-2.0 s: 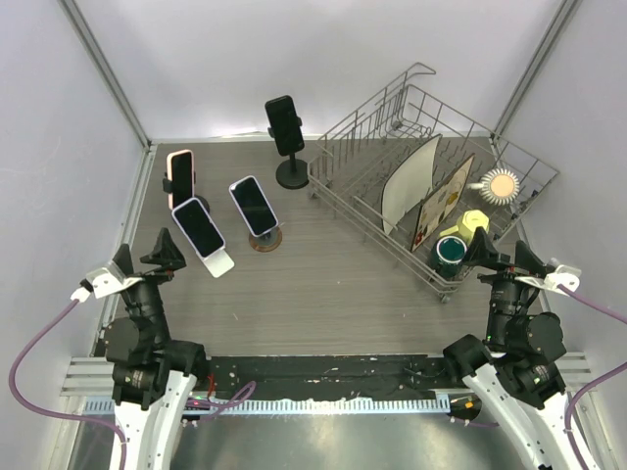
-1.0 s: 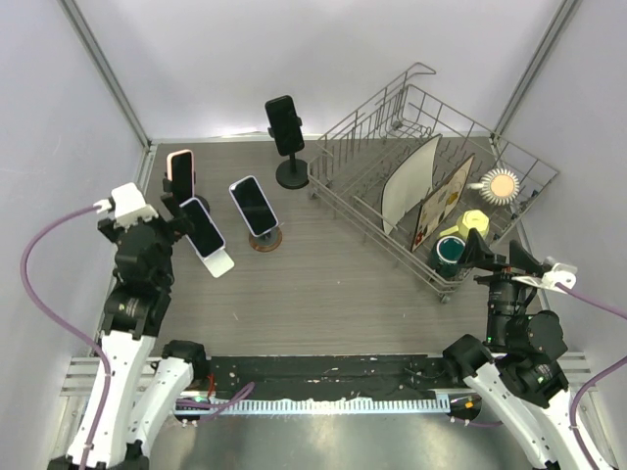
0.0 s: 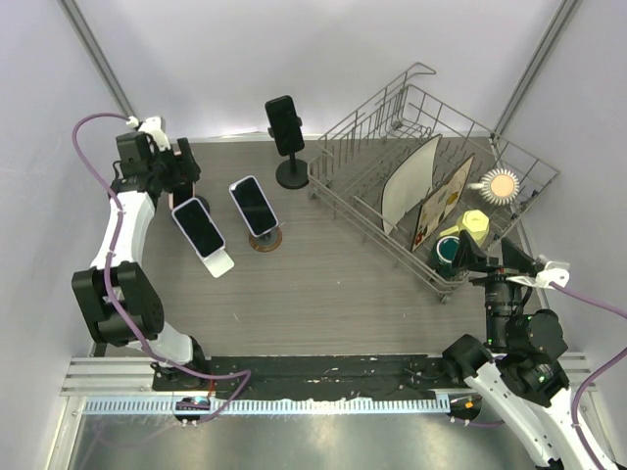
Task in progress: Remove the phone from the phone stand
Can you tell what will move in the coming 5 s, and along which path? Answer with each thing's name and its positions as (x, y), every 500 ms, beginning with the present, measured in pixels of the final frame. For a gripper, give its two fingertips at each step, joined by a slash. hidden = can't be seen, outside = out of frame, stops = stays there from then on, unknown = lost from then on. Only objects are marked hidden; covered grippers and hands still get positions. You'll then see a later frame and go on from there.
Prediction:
pink-cased phone: (180, 179) (180, 178) (172, 199) (157, 251) (196, 260) (229, 270) (290, 260) (310, 253) stops
black round-base phone stand: (188, 197) (183, 202) (173, 225) (157, 274) (204, 279) (243, 289) (280, 280) (294, 273) stops
robot's left gripper: (170, 174)/(199, 169) (171, 169)/(186, 167) (159, 184)/(163, 183) (144, 236)/(148, 234) (187, 249)/(191, 248) (224, 258)/(227, 257) (294, 249)/(298, 250) (308, 236)/(316, 237) (288, 213)/(324, 218) (234, 216)/(268, 223) (218, 235)/(253, 242)
robot's right gripper: (463, 230)/(503, 236) (460, 230)/(499, 235) (457, 231)/(497, 235) (451, 233)/(491, 235) (451, 233)/(490, 235) (451, 233)/(491, 234) (448, 234)/(489, 233) (442, 237)/(482, 233) (403, 223)/(441, 212) (345, 237)/(375, 223) (287, 245)/(321, 228)

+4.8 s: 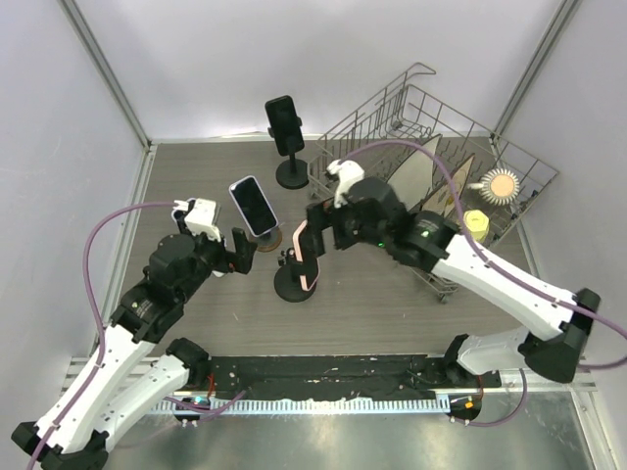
pink-cased phone: (306, 255) (306, 255) (306, 255) (318, 255) (316, 256) (312, 258) (310, 260) (305, 260) stops
black round-base phone stand: (294, 274) (294, 274) (294, 274) (298, 279) (297, 281) (296, 284) (295, 287) stops
robot's left gripper: (222, 234)/(256, 242) (214, 234)/(250, 240) (215, 235)/(250, 241) (246, 243)/(276, 257) (279, 258)/(303, 275) (285, 269)/(306, 280) (293, 269)/(307, 276) (293, 269)/(302, 275) stops
robot's right gripper: (304, 240)/(336, 224) (281, 240)/(318, 226) (294, 239)/(312, 232) (309, 243)/(314, 240) (310, 248)/(314, 245) (306, 252)/(310, 249) (306, 255)/(310, 252) (297, 258)/(307, 250) (294, 264)/(315, 248) (285, 257)/(303, 242) (285, 253)/(299, 242)

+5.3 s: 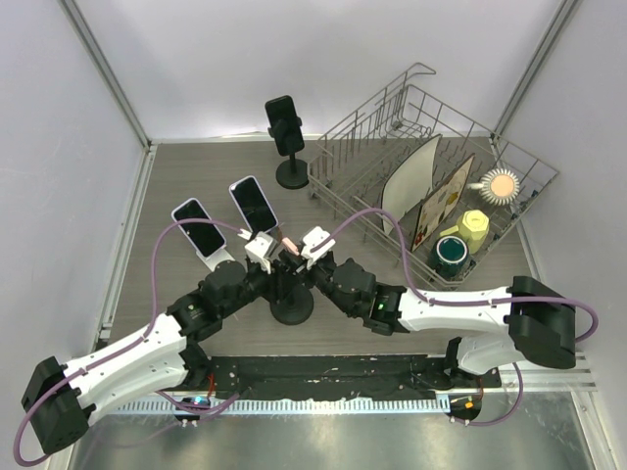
pink-cased phone: (300, 261) (300, 263) (302, 268) (306, 269) (309, 267) (324, 261) (334, 255) (330, 257) (321, 262) (318, 265) (315, 267)
black round-base phone stand: (292, 290) (291, 291) (289, 293) (287, 295) (285, 297) (293, 291) (305, 287) (310, 289) (308, 292) (304, 294) (302, 296)
robot's left gripper: (290, 271)/(299, 276) (287, 269)/(296, 274) (285, 269)/(294, 274) (281, 271)/(290, 275) (282, 269)/(290, 272) (283, 270)/(291, 273) (287, 277)/(289, 278) (286, 263)/(311, 279) (304, 262)/(317, 272) (307, 269)/(315, 276) (304, 271)/(312, 277)
robot's right gripper: (288, 250)/(295, 244) (290, 253)/(294, 250) (296, 257)/(301, 254) (299, 256)/(304, 254) (303, 254)/(308, 252) (311, 249)/(316, 248) (339, 236)/(344, 236) (323, 244)/(328, 241) (313, 253)/(317, 250) (316, 259)/(320, 255) (311, 262)/(326, 251)

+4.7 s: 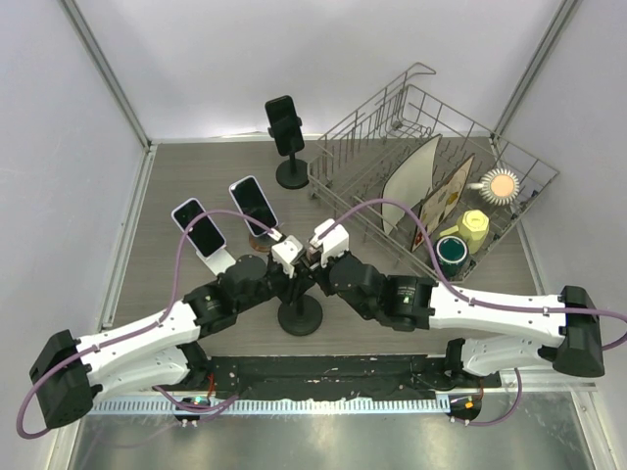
pink-cased phone: (315, 266) (315, 267) (313, 267) (312, 266) (313, 266) (315, 265) (319, 258) (328, 245) (349, 235) (365, 237) (373, 242)
black round-base phone stand: (301, 297) (303, 296) (305, 296) (307, 297) (306, 297) (305, 299) (305, 299) (307, 296) (303, 275) (309, 251) (317, 234)
robot's left gripper: (306, 271)/(313, 278) (304, 269)/(312, 276) (305, 269)/(313, 275) (305, 271)/(313, 276) (303, 269)/(311, 275) (303, 272)/(310, 278) (303, 274)/(312, 280) (310, 274)/(319, 280) (299, 261)/(308, 266) (312, 215)/(322, 218) (306, 204)/(335, 217)
robot's right gripper: (315, 261)/(319, 258) (307, 259)/(324, 247) (302, 260)/(317, 248) (300, 255)/(310, 246) (302, 254)/(305, 251) (308, 253)/(312, 251) (314, 246)/(319, 245) (321, 231)/(325, 230) (337, 214)/(343, 213) (364, 225)/(369, 223) (370, 230)/(375, 228)

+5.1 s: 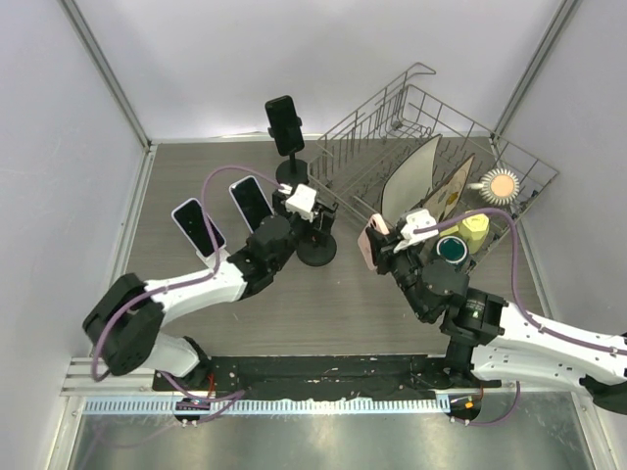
pink-cased phone: (373, 242) (361, 241) (351, 246) (353, 245) (349, 257) (317, 267) (322, 287) (344, 286) (345, 291) stops
robot's left gripper: (302, 201)/(334, 217) (317, 244)/(348, 272) (336, 250)/(362, 274) (346, 254)/(348, 256) (339, 263)/(342, 266) (313, 281)/(316, 281) (326, 298)/(328, 298) (349, 299)/(354, 296) (343, 300)/(361, 290) (322, 299)/(345, 287) (289, 276)/(314, 265)
robot's right gripper: (370, 227)/(375, 226) (360, 228)/(365, 227) (354, 233)/(359, 234) (358, 232)/(363, 234) (368, 217)/(393, 227) (392, 218)/(419, 226) (391, 219)/(419, 226) (391, 221)/(419, 227) (390, 221)/(418, 228) (390, 222)/(419, 227) (370, 228)/(405, 229)

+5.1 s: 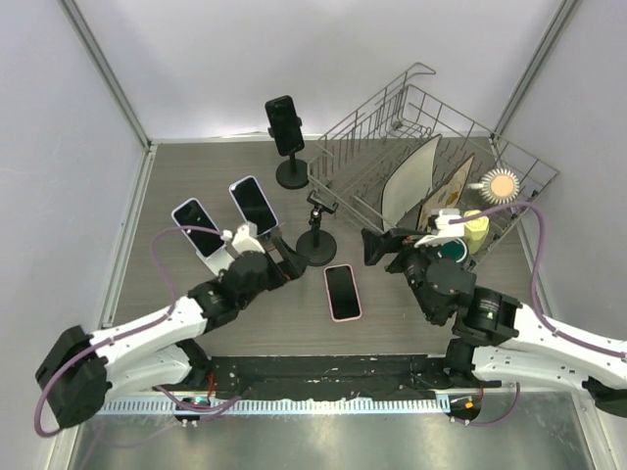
black phone: (284, 125) (284, 125) (284, 125) (284, 125) (284, 125) (285, 126) (287, 126) (278, 122) (267, 109) (274, 198) (280, 247)
black round-base phone stand: (290, 159) (290, 159) (290, 159) (290, 159) (290, 159) (290, 159) (289, 161) (280, 157) (272, 143) (271, 234) (270, 282)
robot's left gripper: (280, 268)/(306, 257) (212, 211)/(240, 199) (202, 219)/(234, 213) (233, 159)/(261, 156) (259, 110)/(281, 112) (279, 118)/(288, 118) (285, 115)/(287, 116) (276, 110)/(279, 110) (260, 90)/(263, 91) (270, 186)/(273, 187) (285, 236)/(288, 236)
robot's right gripper: (364, 230)/(399, 228) (335, 226)/(371, 216) (320, 204)/(353, 193) (333, 214)/(363, 200) (343, 231)/(371, 215) (341, 232)/(369, 216) (339, 234)/(366, 218) (341, 236)/(367, 220) (348, 237)/(375, 221) stops

